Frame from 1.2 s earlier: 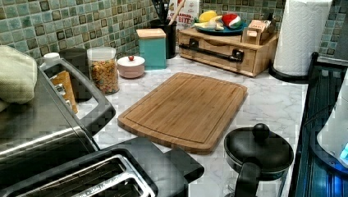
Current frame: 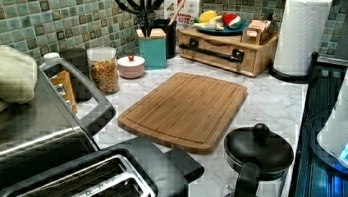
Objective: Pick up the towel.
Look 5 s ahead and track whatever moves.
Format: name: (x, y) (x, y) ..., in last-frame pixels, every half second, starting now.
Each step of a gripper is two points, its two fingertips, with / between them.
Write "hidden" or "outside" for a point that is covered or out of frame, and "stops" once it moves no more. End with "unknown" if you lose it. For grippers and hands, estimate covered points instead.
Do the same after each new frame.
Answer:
pale green towel: (13, 76) (13, 76) (13, 76) (13, 76) (13, 77) (13, 79) (9, 83) (8, 83) (13, 81) (61, 53) (114, 32)
black robot gripper: (145, 38)/(149, 36) (109, 37)/(123, 38) (62, 25)/(95, 35) (9, 8)/(53, 27) (0, 28)/(42, 45) (0, 55)/(40, 69) (0, 76)/(30, 84) (5, 68)/(15, 71) (11, 58)/(18, 60) (65, 29)/(74, 31) (117, 7)/(126, 7)

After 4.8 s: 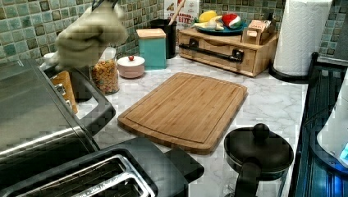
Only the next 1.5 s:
pale green towel: (90, 37) (145, 28) (177, 36) (182, 39)
black robot gripper: (98, 12)/(108, 13) (141, 4)/(150, 3) (169, 16)/(179, 13) (175, 20)/(185, 16)

